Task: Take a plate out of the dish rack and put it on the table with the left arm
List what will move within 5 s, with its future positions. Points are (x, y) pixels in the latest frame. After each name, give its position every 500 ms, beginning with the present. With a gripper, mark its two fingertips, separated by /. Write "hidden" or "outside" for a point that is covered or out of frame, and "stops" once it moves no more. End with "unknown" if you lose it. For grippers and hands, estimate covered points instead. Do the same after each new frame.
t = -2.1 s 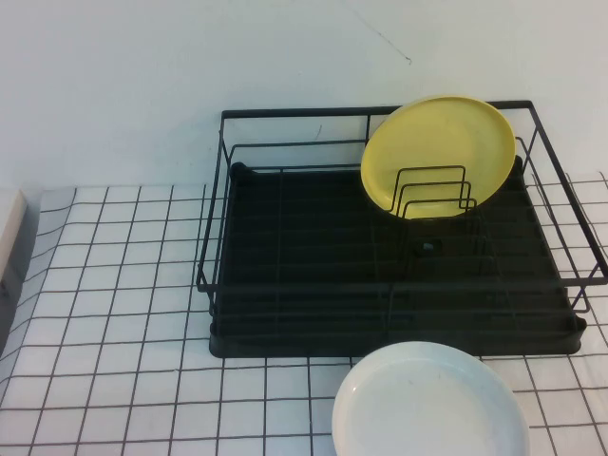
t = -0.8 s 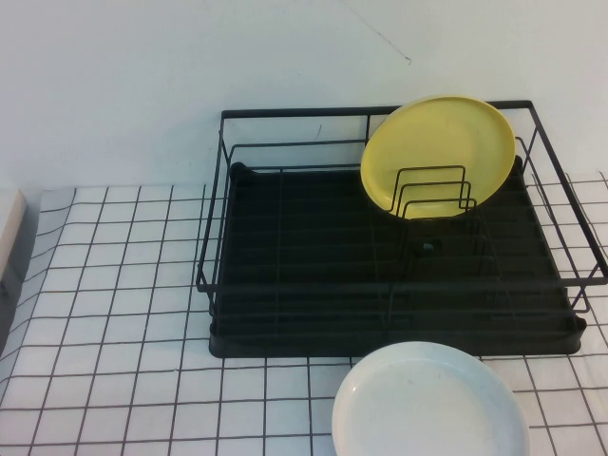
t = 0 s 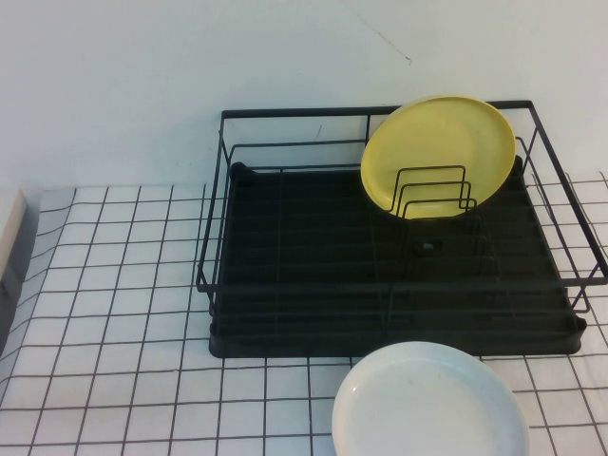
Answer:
yellow plate: (438, 157) (438, 157) (438, 157) (438, 157) (438, 157) (438, 157) (438, 157) (438, 158) (450, 90) (407, 116) (387, 264)
robot's left gripper: outside outside outside (164, 64)/(164, 64) (355, 116)/(370, 131) (370, 105)/(399, 131) (383, 115)/(410, 139) (394, 125)/(397, 127) (401, 47)/(403, 49) outside (345, 157)/(345, 157)

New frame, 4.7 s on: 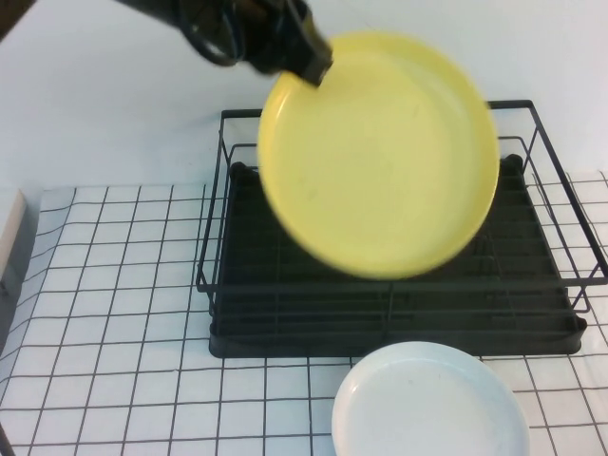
yellow plate: (378, 155) (393, 337) (406, 375) (420, 408) (431, 420) stops
robot's left gripper: (347, 47)/(348, 48) (342, 235)/(343, 235) (338, 323)/(339, 323) (359, 347)/(360, 347) (371, 351)/(381, 356) (379, 298)/(391, 304) (363, 210)/(364, 211) (232, 223)/(232, 223) outside (18, 414)/(18, 414) (8, 447)/(8, 447)

